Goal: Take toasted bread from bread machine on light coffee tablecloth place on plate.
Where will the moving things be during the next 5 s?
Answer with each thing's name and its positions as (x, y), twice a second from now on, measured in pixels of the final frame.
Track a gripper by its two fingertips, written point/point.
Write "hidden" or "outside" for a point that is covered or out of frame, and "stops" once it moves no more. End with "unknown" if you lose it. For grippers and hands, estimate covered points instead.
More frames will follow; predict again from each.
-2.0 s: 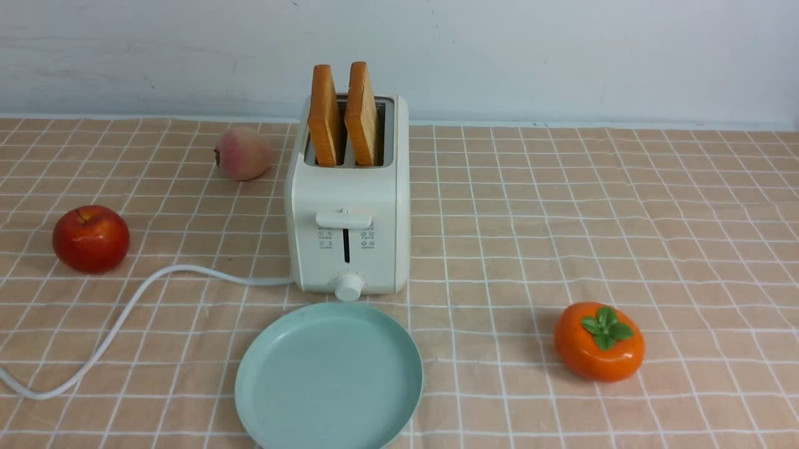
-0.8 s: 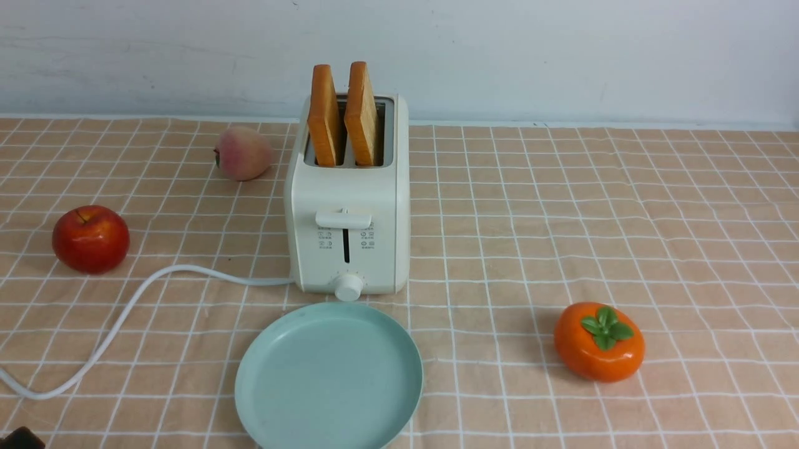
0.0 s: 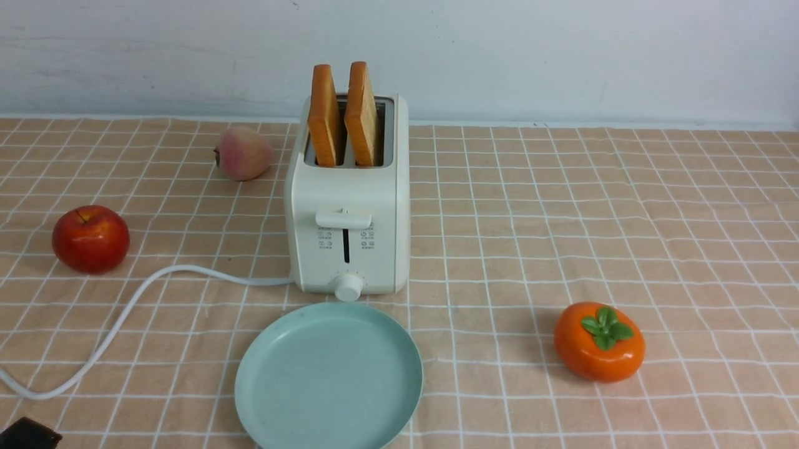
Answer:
toasted bread slice: (325, 120) (325, 120) (325, 120) (325, 120) (325, 120) (319, 93) (311, 60) (311, 126) (351, 300) (340, 359) (323, 380)
robot's left gripper: (23, 438)/(23, 436) outside (45, 401)/(45, 401) (170, 163)/(170, 163) (264, 113)/(289, 103) (303, 124)/(341, 115) (297, 38)/(304, 36) (255, 113)/(262, 112) (310, 323)/(316, 321) (299, 339)/(322, 335) (195, 397)/(210, 396)
robot's right gripper: outside outside outside (757, 435)/(760, 436) (741, 418)/(748, 421) outside (719, 443)/(728, 448) (714, 430)/(724, 434) (690, 402)/(700, 406) (685, 415)/(696, 419) (725, 304)/(737, 305)

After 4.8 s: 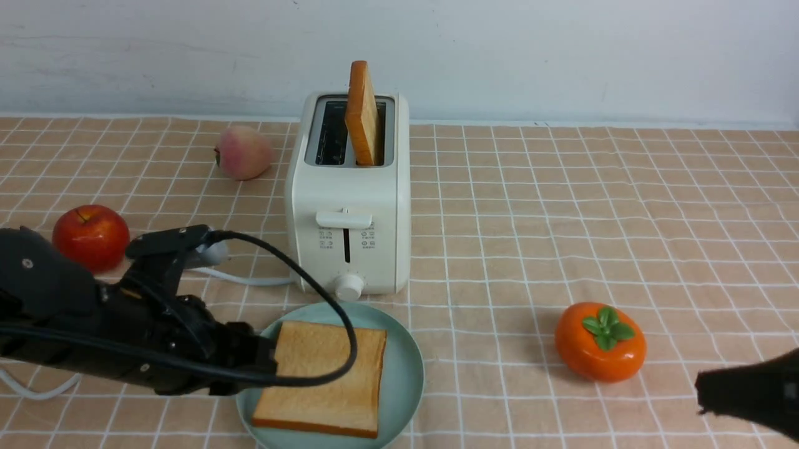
toasted bread slice: (362, 117) (362, 117) (362, 117) (362, 117) (383, 65) (410, 70) (356, 225) (313, 354) (336, 373) (342, 379) (342, 379)
robot's left gripper: (245, 374)/(277, 374) (114, 369)/(114, 369) outside outside outside outside outside outside outside outside outside
robot's right gripper: (693, 396)/(705, 398) (673, 216)/(686, 219) (425, 119)/(461, 116) (326, 103)/(377, 97) (375, 67)/(387, 65) outside (361, 290)/(374, 287) (313, 320)/(325, 320) (368, 341)/(412, 324) (502, 196)/(502, 196) (760, 201)/(760, 201)

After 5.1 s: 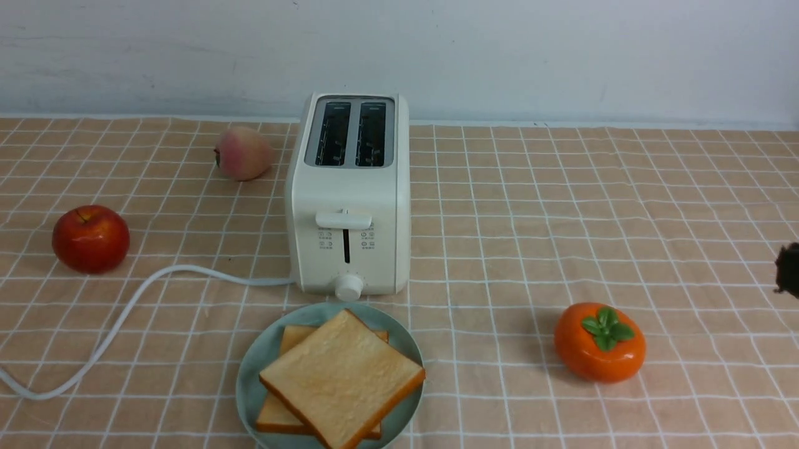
robot's right gripper: (780, 264)/(781, 263) outside outside outside outside outside outside outside outside outside outside

